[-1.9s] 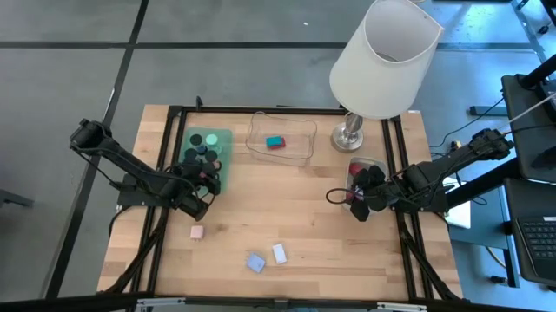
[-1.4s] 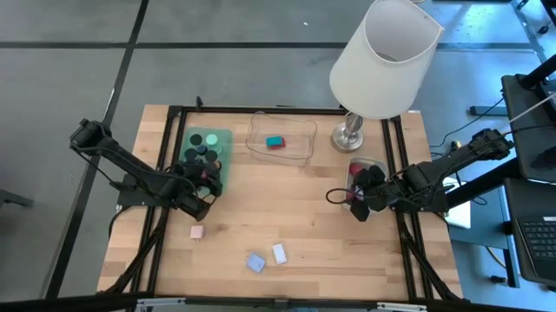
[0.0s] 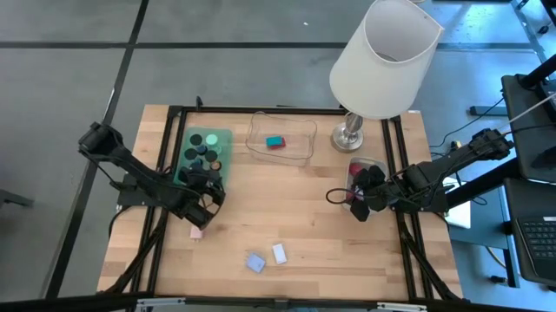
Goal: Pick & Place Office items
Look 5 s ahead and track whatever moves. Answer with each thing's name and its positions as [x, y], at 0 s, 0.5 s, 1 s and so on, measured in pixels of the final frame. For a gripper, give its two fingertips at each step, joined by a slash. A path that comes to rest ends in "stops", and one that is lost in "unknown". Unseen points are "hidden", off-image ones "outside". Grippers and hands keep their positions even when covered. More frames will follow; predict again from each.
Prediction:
robot's left gripper: [212, 171]/[222, 177] [209, 167]/[221, 176] [219, 164]/[229, 178] [246, 192]/[248, 211] [256, 229]/[251, 247] [257, 233]/[250, 251] [215, 231]/[218, 246] [191, 230]/[203, 239] [189, 226]/[203, 231] stops
robot's right gripper: [344, 201]/[352, 187] [344, 201]/[352, 187] [344, 201]/[352, 187] [344, 201]/[352, 187] [344, 201]/[352, 187] [331, 184]/[341, 174] [322, 194]/[332, 182] [322, 191]/[332, 178] stops

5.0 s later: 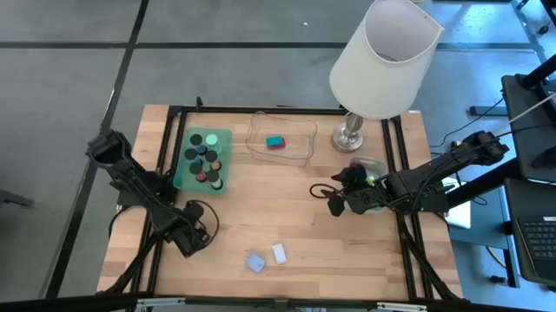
pink plug adapter: hidden hidden hidden hidden hidden [241, 212] [261, 199] [281, 186] [292, 179] [292, 179] hidden
robot's left gripper: [187, 223]/[199, 232] [185, 229]/[194, 242] [182, 229]/[191, 242] [182, 231]/[188, 241] [199, 230]/[205, 241] [248, 205]/[253, 216] [285, 190]/[287, 203] [290, 177]/[294, 190] stops
robot's right gripper: [321, 190]/[332, 178] [321, 190]/[331, 178] [321, 190]/[331, 178] [321, 190]/[331, 178] [320, 190]/[330, 178] [318, 199]/[327, 186] [307, 194]/[315, 183] [294, 185]/[303, 177] [283, 185]/[295, 174] [284, 184]/[295, 174] [287, 181]/[291, 176]

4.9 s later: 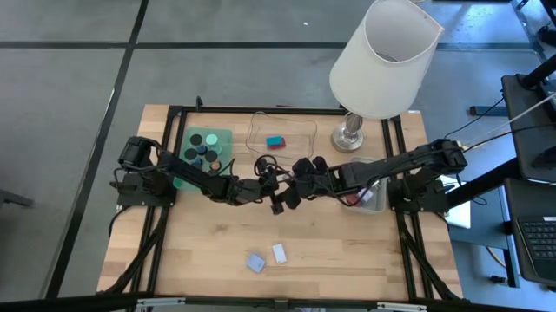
light blue plug adapter: [255, 263] [255, 263] [255, 263] [255, 263] [255, 263] [255, 263] [255, 263] [255, 263] [256, 263] [258, 259] [266, 240]
robot's left gripper: [290, 174]/[295, 187] [289, 174]/[295, 192] [287, 182]/[292, 200] [286, 184]/[291, 202] [287, 186]/[291, 204] [284, 225]/[277, 243] [271, 238]/[263, 256] [261, 252]/[253, 270] [260, 254]/[251, 271] [258, 254]/[252, 266] [272, 228]/[269, 241]
robot's right gripper: [287, 180]/[291, 175] [311, 174]/[315, 170] [358, 179]/[364, 176] [364, 189]/[371, 185] [361, 189]/[374, 183] [335, 190]/[348, 179] [311, 217]/[321, 203] stops

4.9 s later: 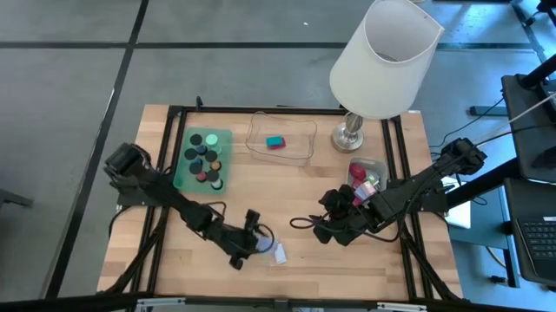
light blue plug adapter: [265, 244] [270, 221] [274, 197] [280, 184] [282, 183] [320, 174] hidden hidden hidden hidden [352, 196]
robot's left gripper: [268, 240]/[263, 251] [271, 188]/[275, 200] [273, 184]/[278, 196] [277, 176]/[282, 187] [280, 176]/[284, 189] [265, 167]/[276, 182] [260, 168]/[271, 182] stops
robot's right gripper: [310, 215]/[319, 202] [294, 203]/[304, 192] [281, 194]/[291, 180] [279, 187]/[289, 175] [282, 181]/[286, 177] [314, 175]/[318, 171] [351, 188]/[357, 184] [359, 197]/[364, 192] [355, 204]/[358, 197] [357, 201]/[361, 193] [362, 197]/[371, 183]

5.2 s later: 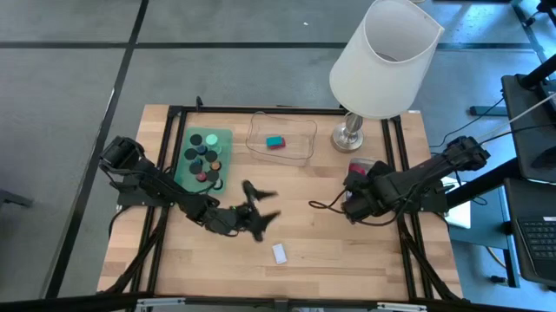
white eraser: [279, 253] [279, 253] [279, 253] [278, 255] [280, 243] [283, 189] [283, 142] [281, 146] [283, 152] stops
robot's left gripper: [276, 190]/[281, 207] [280, 238]/[269, 254] [287, 250]/[275, 262] [286, 252]/[273, 262] [285, 249]/[279, 255] [291, 186]/[287, 194] [286, 136]/[287, 144] [283, 141]/[284, 148] [284, 139]/[284, 148] [274, 114]/[277, 125] [235, 120]/[240, 129]
robot's right gripper: [356, 194]/[366, 180] [350, 198]/[361, 183] [348, 201]/[359, 186] [347, 202]/[358, 187] [347, 202]/[358, 187] [346, 200]/[356, 185] [343, 194]/[353, 179] [342, 191]/[352, 176] [342, 191]/[352, 176] [343, 194]/[352, 178] [341, 201]/[347, 183]

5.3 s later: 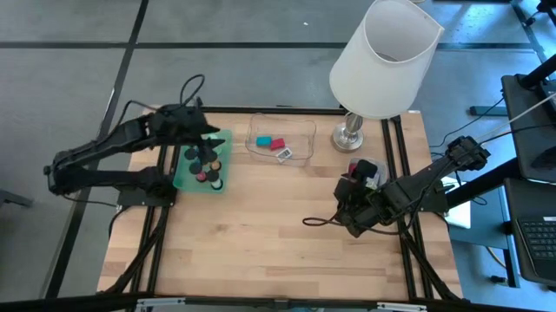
robot's left gripper: [221, 129]/[226, 139] [209, 139]/[213, 149] [204, 144]/[207, 153] [216, 147]/[219, 155] stops
robot's right gripper: [335, 193]/[342, 175] [333, 195]/[341, 179] [337, 195]/[345, 180] [339, 195]/[345, 181] [338, 197]/[343, 183] [342, 197]/[345, 182] [344, 195]/[346, 180] [345, 181]/[351, 168] [343, 193]/[346, 179] stops

